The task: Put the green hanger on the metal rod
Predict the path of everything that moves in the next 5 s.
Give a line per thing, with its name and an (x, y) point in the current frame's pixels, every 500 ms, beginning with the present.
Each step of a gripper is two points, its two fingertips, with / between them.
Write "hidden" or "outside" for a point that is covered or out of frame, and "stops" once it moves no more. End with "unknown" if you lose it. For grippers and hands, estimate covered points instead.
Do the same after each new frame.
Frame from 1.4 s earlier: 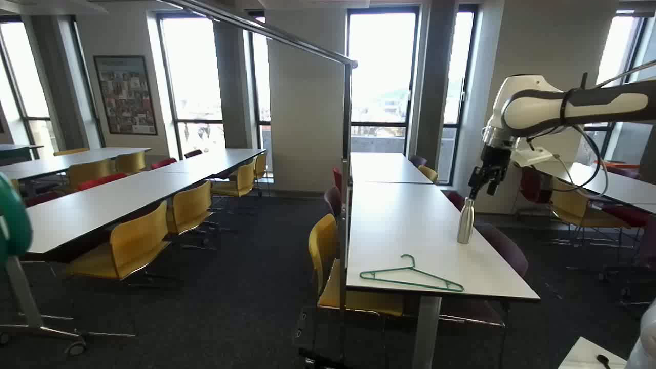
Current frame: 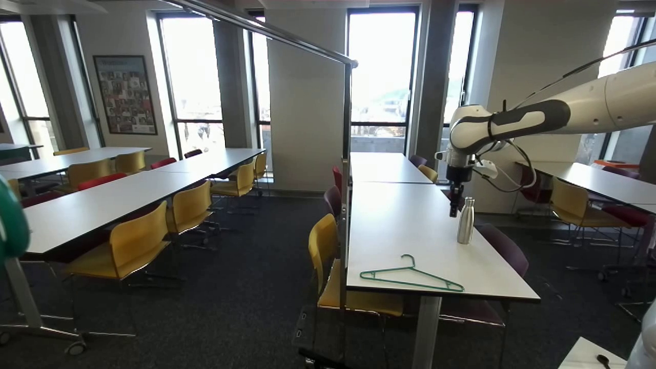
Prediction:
gripper: (454, 208)/(453, 217) (453, 207)/(452, 216) (448, 221)/(448, 230) (435, 239)/(436, 251) (426, 242)/(426, 255) (426, 244)/(426, 257) (422, 255)/(421, 268) (416, 261)/(412, 275) (416, 273)/(414, 286) (416, 275)/(413, 288) (412, 275)/(409, 287)

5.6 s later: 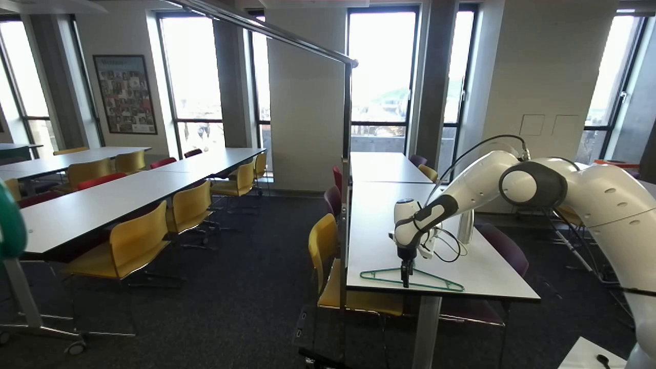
green plastic hanger: (411, 275) (411, 275) (416, 277) (416, 274) (418, 259) (421, 244) (427, 234) (426, 217) (425, 199) (424, 197) (419, 181)
gripper: (410, 275)/(407, 287) (409, 280)/(406, 288) (407, 283)/(407, 284) (407, 278)/(407, 280) (408, 259)/(408, 260) (411, 252)/(411, 254) (418, 245)/(418, 247) (415, 230)/(415, 232) (412, 215)/(412, 217) (411, 214)/(411, 216) (408, 204)/(408, 207)

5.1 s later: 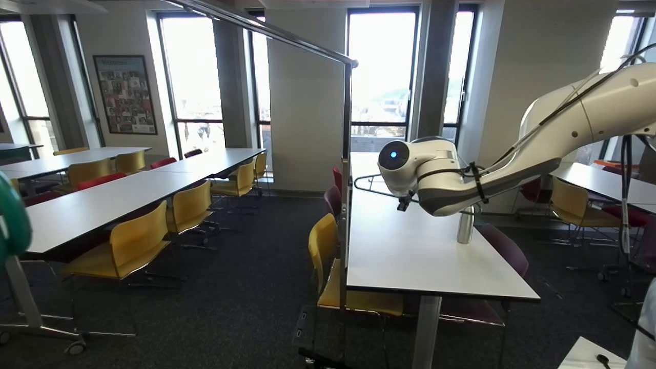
green plastic hanger: (418, 178) (409, 126) (392, 89) (394, 73) (388, 74) (376, 81) (369, 93) (366, 95) (365, 86) stops
gripper: (407, 198)/(407, 200) (397, 150)/(396, 153) (382, 112)/(382, 114) (388, 97)/(388, 100) (385, 101)/(386, 103) (375, 99)/(376, 102) (363, 117)/(363, 120) (364, 114)/(364, 117) (362, 105)/(362, 108) (366, 105)/(367, 107) (369, 102)/(371, 105)

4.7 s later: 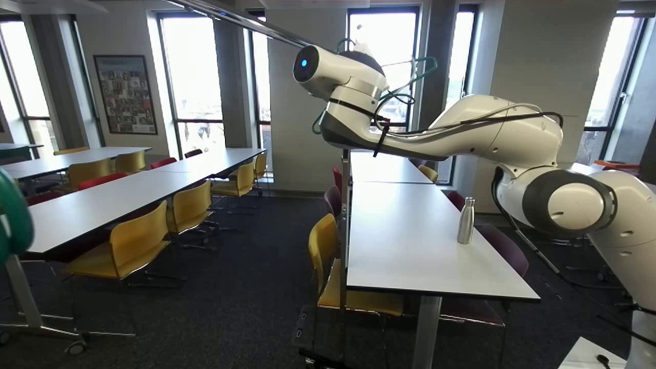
green plastic hanger: (368, 84) (367, 84) (367, 83) (366, 83) (366, 81) (350, 91) (339, 97) (345, 97) (346, 100) (343, 100) (332, 100)
gripper: (368, 104)/(369, 107) (370, 100)/(371, 103) (367, 104)/(368, 106) (365, 105)/(367, 107) (366, 104)/(367, 106) (367, 110)/(369, 113) (355, 105)/(361, 123) (337, 144)/(336, 169) (314, 187)/(306, 210) (294, 176)/(280, 196) (292, 176)/(278, 196)

